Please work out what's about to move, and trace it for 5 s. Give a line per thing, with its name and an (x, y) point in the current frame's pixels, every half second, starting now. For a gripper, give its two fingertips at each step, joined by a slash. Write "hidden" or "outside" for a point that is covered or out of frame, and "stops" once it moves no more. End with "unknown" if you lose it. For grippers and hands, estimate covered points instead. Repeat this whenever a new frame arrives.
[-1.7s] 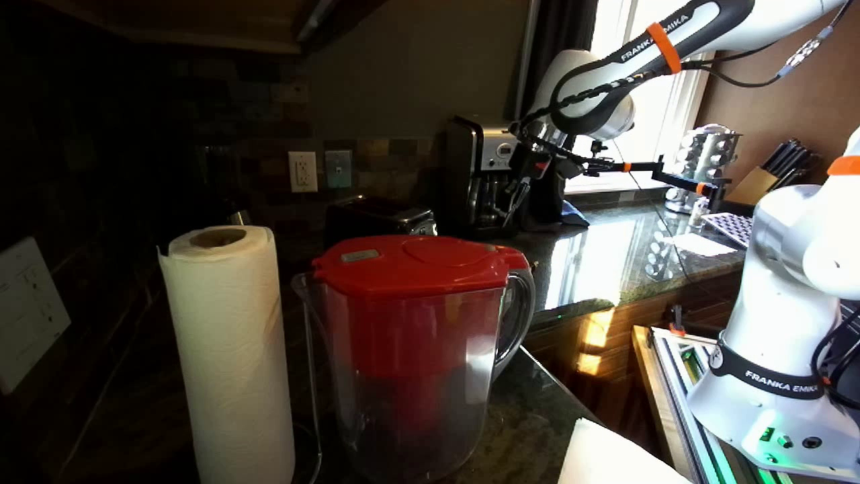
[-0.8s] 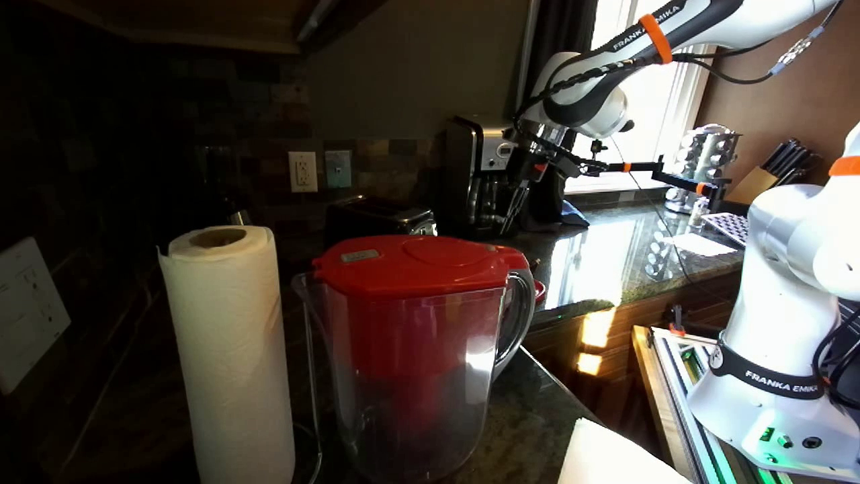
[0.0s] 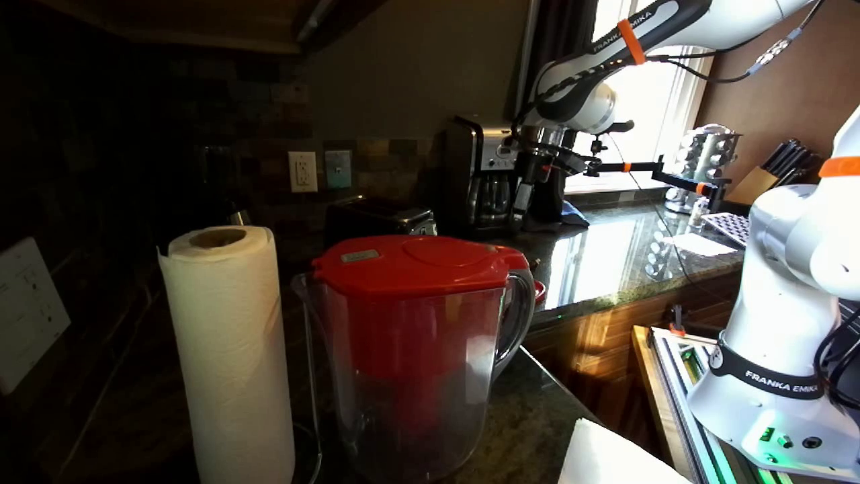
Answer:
gripper: (517, 227)/(515, 231) (519, 235)/(524, 245) (506, 243)/(513, 257) (502, 258)/(511, 272) (501, 265)/(510, 278) (499, 267)/(503, 274) stops

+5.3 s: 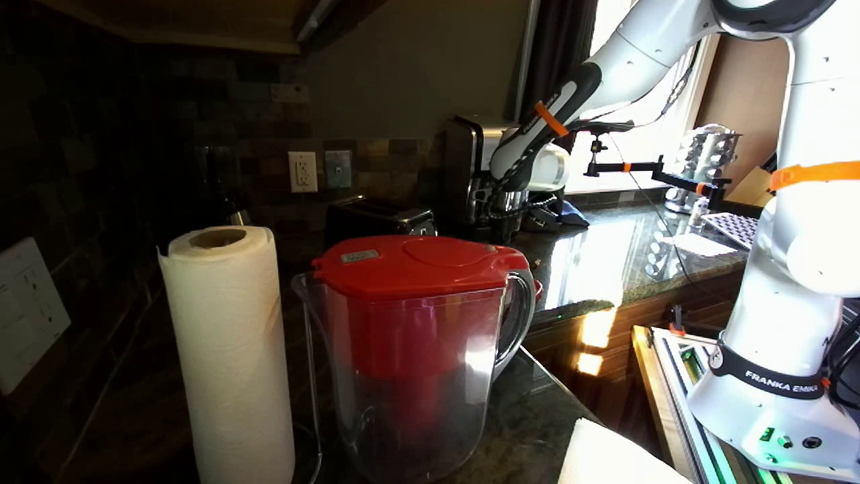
red slotted plastic strainer: (512, 288) (512, 288) (512, 288) (512, 288) (512, 288) (514, 287) (517, 287) (520, 284) (528, 269) (532, 254) (526, 249)
gripper: (494, 269)/(499, 278) (495, 267)/(501, 278) (496, 266)/(502, 278) (495, 265)/(502, 277) (499, 271)/(505, 281) (499, 272)/(501, 277) (500, 273)/(501, 275) (506, 262)/(508, 264) (512, 252)/(515, 253) (514, 237)/(518, 238) (504, 232)/(508, 233)

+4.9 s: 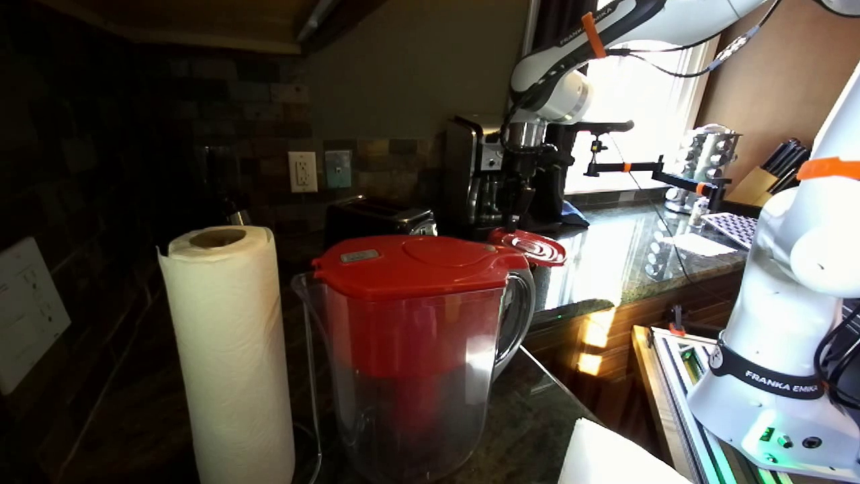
gripper: (507, 231)/(511, 232) (497, 238)/(500, 239) (490, 245)/(492, 246) (488, 251)/(489, 252) (482, 252)/(483, 254) (479, 255)/(479, 257) (479, 257)/(478, 259) (479, 249)/(477, 254) (482, 230)/(483, 235) (495, 202)/(500, 208) (506, 184)/(516, 193)

